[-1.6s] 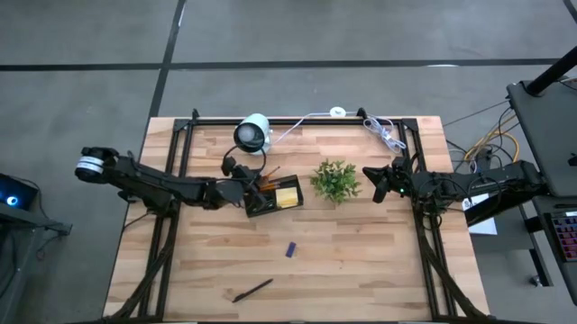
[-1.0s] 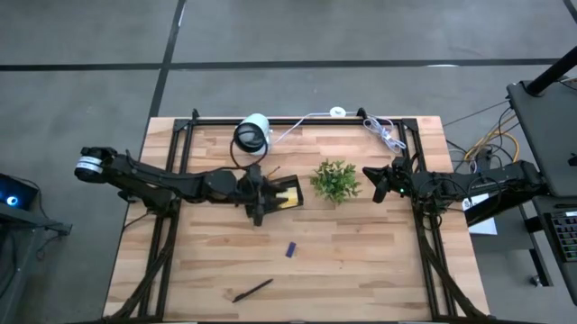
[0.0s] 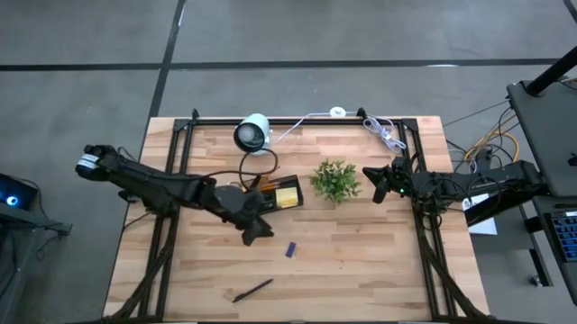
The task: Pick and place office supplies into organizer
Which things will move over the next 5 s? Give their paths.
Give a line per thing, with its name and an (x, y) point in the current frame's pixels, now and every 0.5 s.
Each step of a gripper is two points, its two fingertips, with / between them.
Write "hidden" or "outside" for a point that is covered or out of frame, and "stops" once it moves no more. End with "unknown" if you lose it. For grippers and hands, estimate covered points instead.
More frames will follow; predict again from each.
robot's left gripper: (269, 227)/(271, 231) (272, 258)/(274, 264) (261, 284)/(264, 293) (255, 289)/(259, 298) (254, 289)/(258, 297) (254, 289)/(257, 295) (255, 292)/(255, 293) (255, 293)/(255, 294) (262, 285)/(262, 285) (274, 262)/(274, 262) (284, 242)/(284, 243)

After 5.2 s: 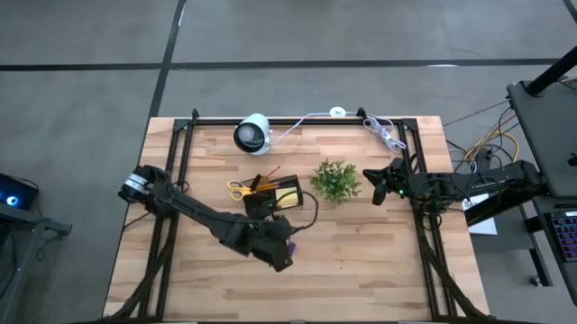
black pen: hidden (293, 217) (300, 201) (305, 181) (289, 169) (272, 165) (263, 168) (262, 173) (261, 175) stops
robot's left gripper: (288, 234)/(288, 235) (297, 217)/(297, 217) (301, 199)/(302, 199) (303, 177)/(303, 178) (288, 161)/(289, 162) (267, 155)/(267, 156) (262, 158)/(262, 159) (263, 164)/(263, 164) (261, 168)/(262, 168) (261, 169)/(261, 169) (262, 173)/(262, 174)

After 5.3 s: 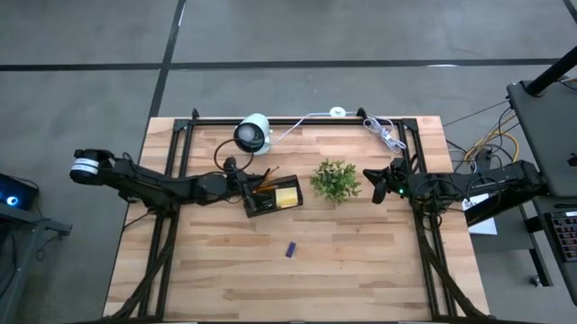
robot's left gripper: (264, 175)/(264, 176) (265, 176)/(265, 177) (265, 174)/(267, 177) (265, 170)/(268, 176) (263, 160)/(264, 165) (272, 176)/(272, 180) (288, 187)/(290, 191) (301, 216)/(305, 216) (292, 230)/(296, 231) (298, 243)/(303, 245) (294, 248)/(303, 250)

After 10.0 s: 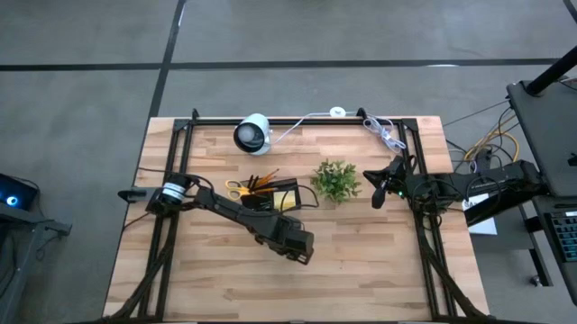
robot's left gripper: (290, 251)/(298, 255) (296, 254)/(303, 257) (299, 255)/(299, 255) (298, 255)/(298, 255) (301, 256)/(301, 256) (302, 257)/(302, 257) (315, 261)/(316, 261) (328, 262)/(336, 265) (316, 255)/(325, 260) (306, 252)/(315, 257) (298, 256)/(308, 262)

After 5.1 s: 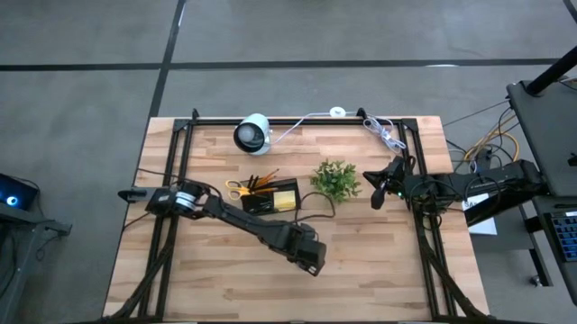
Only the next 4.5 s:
robot's left gripper: (300, 255)/(310, 262) (302, 257)/(311, 264) (301, 261)/(309, 267) (304, 264)/(305, 265) stops

